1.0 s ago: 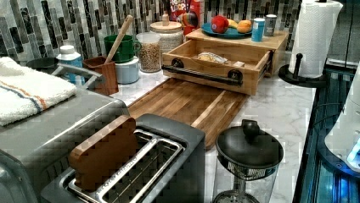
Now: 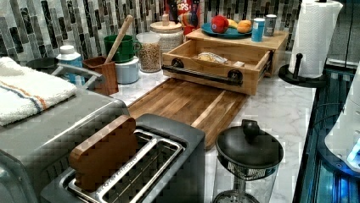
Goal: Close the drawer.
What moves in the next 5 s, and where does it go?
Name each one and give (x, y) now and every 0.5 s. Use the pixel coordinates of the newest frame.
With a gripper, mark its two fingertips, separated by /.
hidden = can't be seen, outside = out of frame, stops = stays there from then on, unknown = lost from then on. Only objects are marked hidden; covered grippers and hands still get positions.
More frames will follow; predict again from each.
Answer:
wooden drawer with black handle: (217, 64) (217, 64) (217, 64) (217, 64) (218, 63) (221, 61) (226, 57) (231, 54) (234, 51) stops
black robot gripper: (167, 15)/(192, 12) (160, 39)/(184, 34) (154, 68)/(167, 63) (168, 83)/(173, 81) (185, 86)/(187, 84) (197, 79)/(199, 78) (204, 73)/(206, 71) (211, 67)/(213, 65) (217, 63)/(218, 61) stops

